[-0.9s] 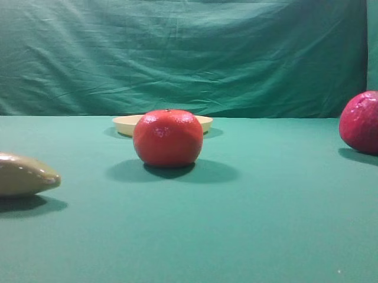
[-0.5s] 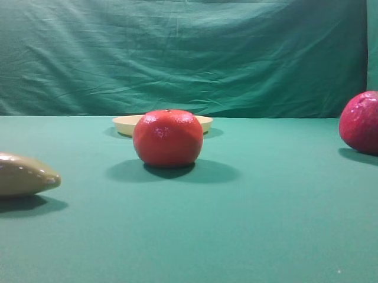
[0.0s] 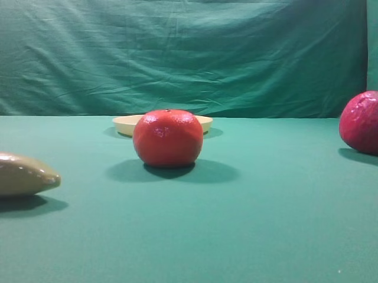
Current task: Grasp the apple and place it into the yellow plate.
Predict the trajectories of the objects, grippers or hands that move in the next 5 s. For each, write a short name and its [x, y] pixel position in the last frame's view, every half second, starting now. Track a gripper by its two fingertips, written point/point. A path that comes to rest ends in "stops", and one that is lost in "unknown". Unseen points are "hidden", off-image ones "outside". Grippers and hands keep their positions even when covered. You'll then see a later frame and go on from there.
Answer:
dark red apple: [371, 123] [371, 123] [371, 123] [371, 123] [371, 123] [371, 123] [371, 123] [371, 123] [367, 123] [283, 62] [197, 55]
black robot gripper: outside outside outside outside outside outside outside [343, 92]/[377, 86] [342, 131]/[377, 125] [259, 66]/[305, 64] [177, 58]/[220, 59]

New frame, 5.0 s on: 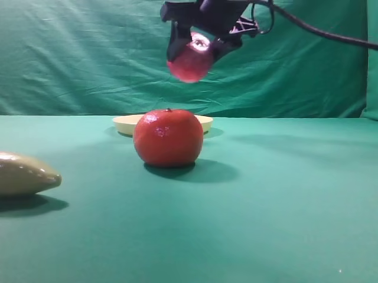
dark red apple: [190, 57] [171, 102] [162, 110] stops
black robot gripper: [170, 60]/[213, 61] [146, 79]/[192, 77] [155, 1]/[184, 2] outside outside outside outside outside outside outside outside

